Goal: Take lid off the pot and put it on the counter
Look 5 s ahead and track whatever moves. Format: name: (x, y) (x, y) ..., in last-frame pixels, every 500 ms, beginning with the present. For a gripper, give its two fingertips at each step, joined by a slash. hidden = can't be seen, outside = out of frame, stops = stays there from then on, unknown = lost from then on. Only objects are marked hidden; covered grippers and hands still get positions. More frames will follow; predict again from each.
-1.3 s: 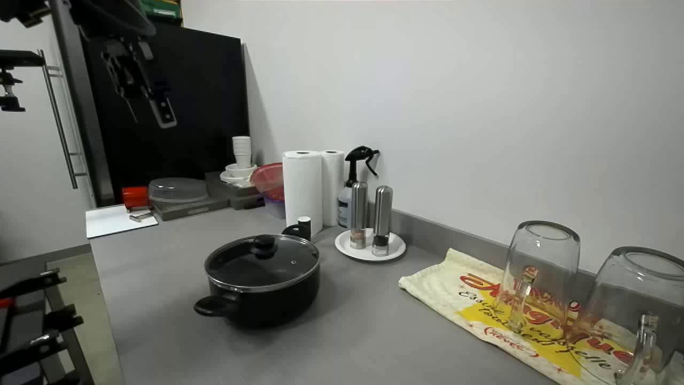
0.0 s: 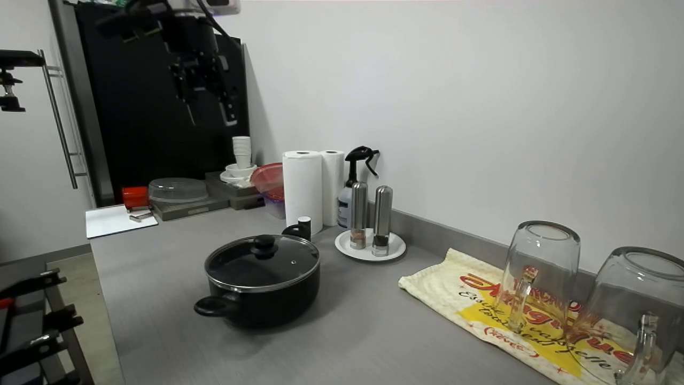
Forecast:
glass lid with black knob: (262, 261) (262, 261) (262, 261) (262, 261) (262, 261) (262, 261) (262, 261) (262, 261) (265, 248) (251, 221) (227, 187)
gripper: (233, 125)/(203, 125) (245, 182)/(215, 174) (263, 211)/(233, 200) (279, 226)/(252, 214) (284, 242)/(258, 229) (285, 251)/(259, 237) (281, 252)/(256, 238) (273, 250)/(259, 242) (274, 245)/(261, 238) (270, 194)/(255, 192) (236, 167)/(220, 169)

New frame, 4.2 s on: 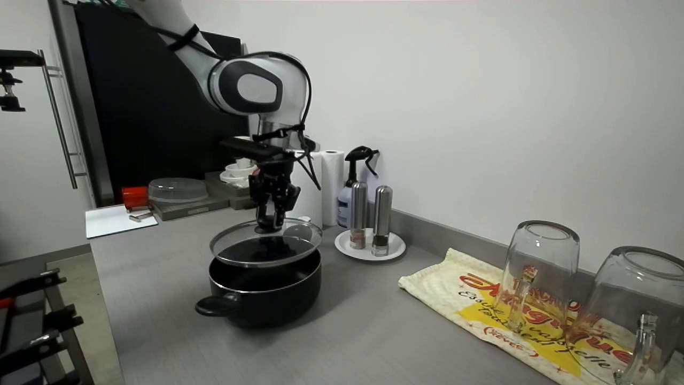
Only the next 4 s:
glass lid with black knob: (266, 241) (242, 207) (220, 180) (216, 192) (215, 232) (208, 242) stops
gripper: (277, 228)/(262, 223) (258, 177)/(243, 177) (226, 166)/(211, 168) (222, 179)/(208, 180) (223, 222)/(209, 221) (216, 233)/(203, 231) (217, 235)/(204, 233) (219, 236)/(205, 233) (224, 236)/(201, 231)

